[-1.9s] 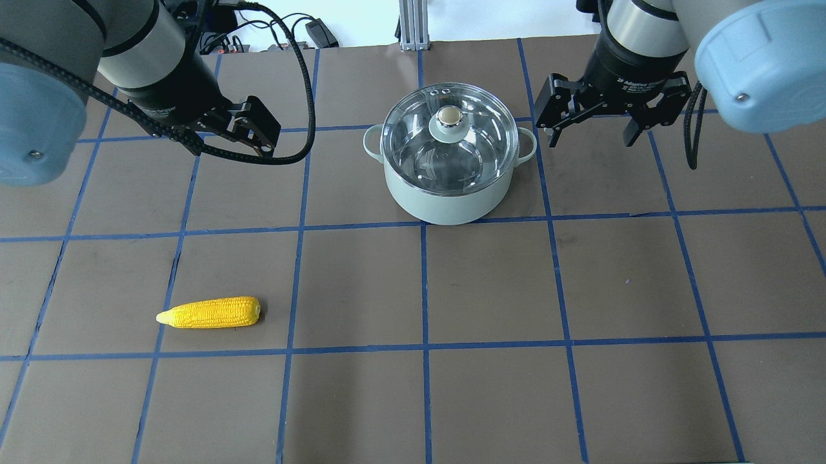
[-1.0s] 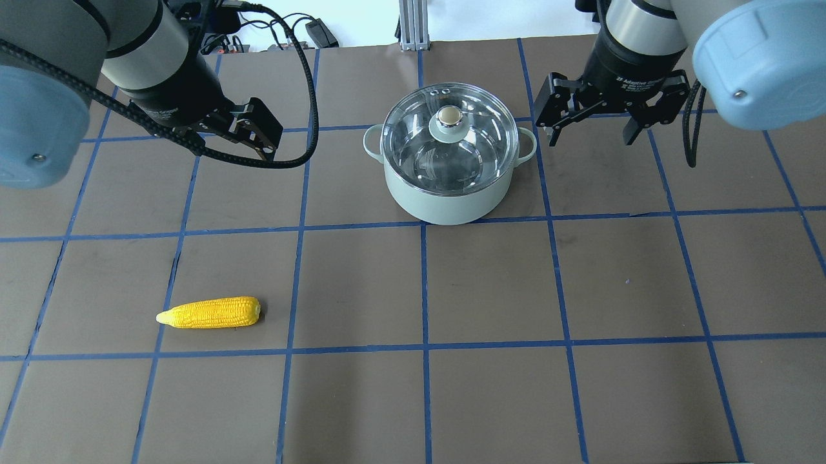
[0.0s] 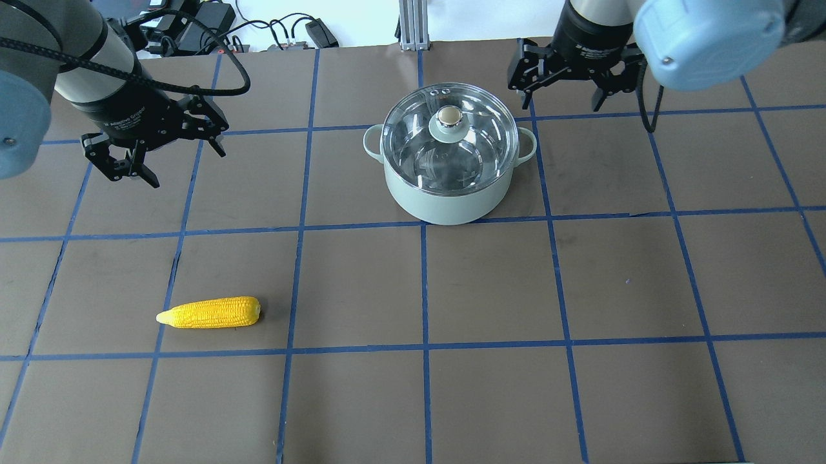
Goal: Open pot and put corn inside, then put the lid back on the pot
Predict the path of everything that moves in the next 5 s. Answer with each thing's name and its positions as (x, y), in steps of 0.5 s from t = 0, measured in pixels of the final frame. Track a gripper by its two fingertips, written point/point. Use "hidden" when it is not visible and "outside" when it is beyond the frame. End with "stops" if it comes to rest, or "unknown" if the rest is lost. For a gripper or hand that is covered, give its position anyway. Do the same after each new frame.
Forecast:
yellow corn cob: (210, 313) (210, 313) (210, 313) (210, 313) (210, 313) (210, 313) (209, 313) (204, 311) (180, 263) (179, 205) (245, 120)
glass pot lid: (449, 138) (449, 138) (449, 138) (449, 138) (449, 138) (449, 138) (451, 134) (463, 112) (512, 126) (575, 139) (598, 144)
robot's left gripper: (157, 185)/(216, 155) (168, 246)/(205, 201) (176, 277)/(200, 230) (186, 300)/(199, 255) (200, 328)/(208, 283) (206, 343)/(214, 299) (214, 337)/(219, 310) (211, 326)/(214, 309) (186, 278)/(189, 261) (190, 200)/(193, 183) (252, 129)/(251, 110)
robot's right gripper: (522, 102)/(585, 105) (442, 102)/(496, 105) (433, 109)/(483, 113) (427, 117)/(473, 121) (431, 118)/(474, 121) (439, 120)/(467, 122) (438, 114)/(465, 116) (449, 89)/(479, 91) (496, 97)/(530, 101) (579, 113)/(616, 116) (587, 115)/(624, 118)

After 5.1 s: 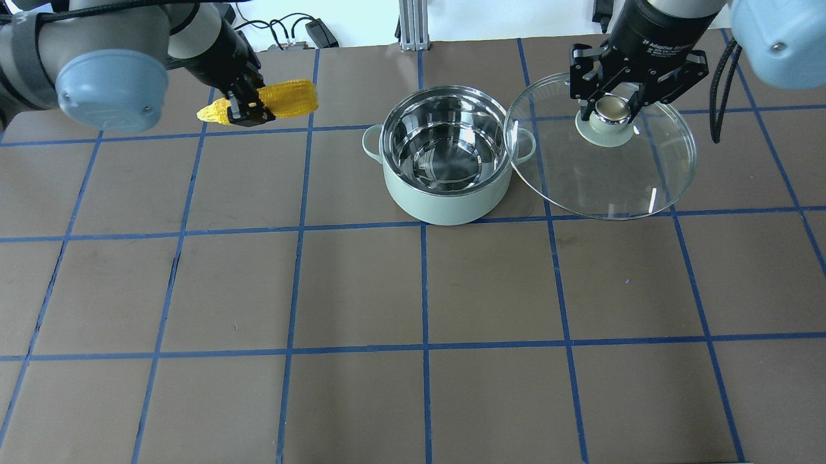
yellow corn cob: (259, 103) (346, 82) (391, 74) (427, 100) (439, 113) (442, 121) (445, 127) (445, 133) (448, 151) stops
glass pot lid: (600, 144) (601, 144) (601, 145) (600, 146) (600, 146) (600, 146) (600, 146) (600, 146) (599, 146) (598, 144) (574, 135)
robot's left gripper: (269, 120)/(267, 101) (358, 96)/(356, 78) (412, 89)/(409, 70) (433, 112)/(431, 95) (441, 126)/(438, 110) (443, 132)/(440, 116) (446, 140)/(443, 125) (445, 149)/(441, 130) (440, 145)/(433, 102) (412, 112)/(407, 62) (304, 93)/(305, 42)

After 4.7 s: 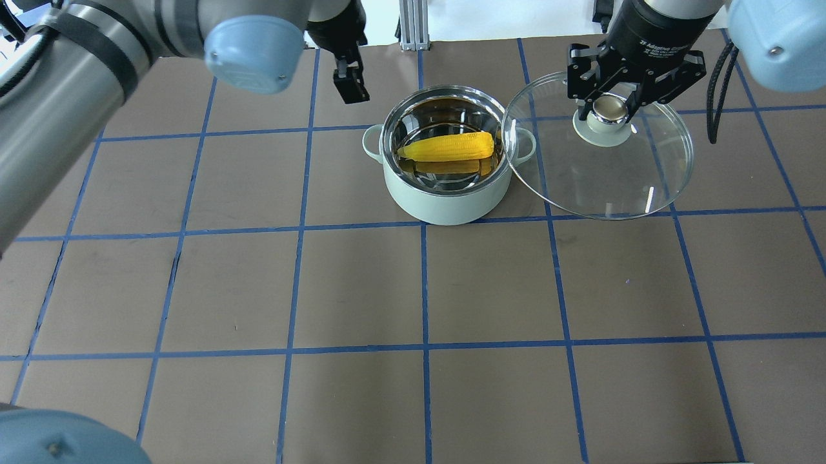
glass pot lid: (598, 143) (555, 128) (509, 114) (448, 127) (445, 134) stops
robot's left gripper: (363, 98)/(360, 47) (269, 109)/(280, 60) (215, 131)/(250, 85) (170, 116)/(233, 91) (167, 132)/(235, 123) (168, 145)/(236, 143) (170, 146)/(237, 144) (170, 143)/(238, 141) (176, 140)/(242, 142) (185, 141)/(250, 142) (185, 142)/(250, 143)
robot's right gripper: (585, 115)/(622, 118) (580, 105)/(617, 108) (501, 90)/(532, 95) (437, 106)/(464, 113) (439, 112)/(466, 117) (439, 116)/(465, 121) stops

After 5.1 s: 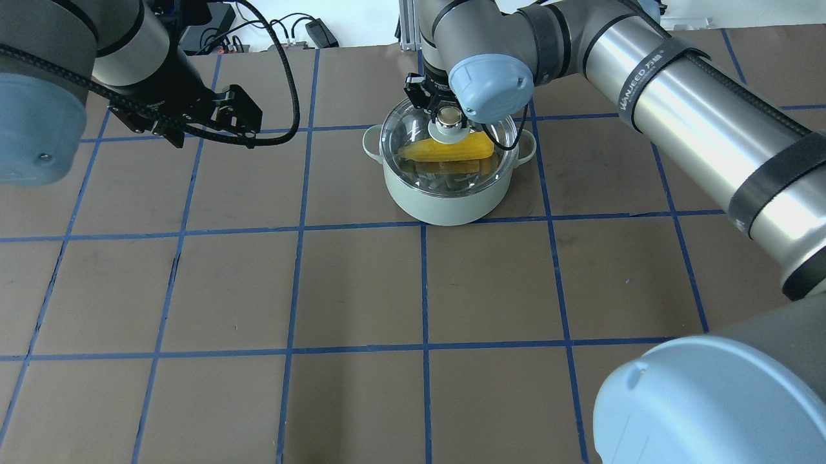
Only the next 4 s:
robot's right gripper: (440, 120)/(466, 124) (440, 119)/(466, 123) (441, 117)/(467, 121) (441, 116)/(467, 120) (441, 119)/(467, 123) (436, 114)/(475, 119) (466, 103)/(522, 107) (538, 129)/(609, 135) (548, 145)/(622, 150)

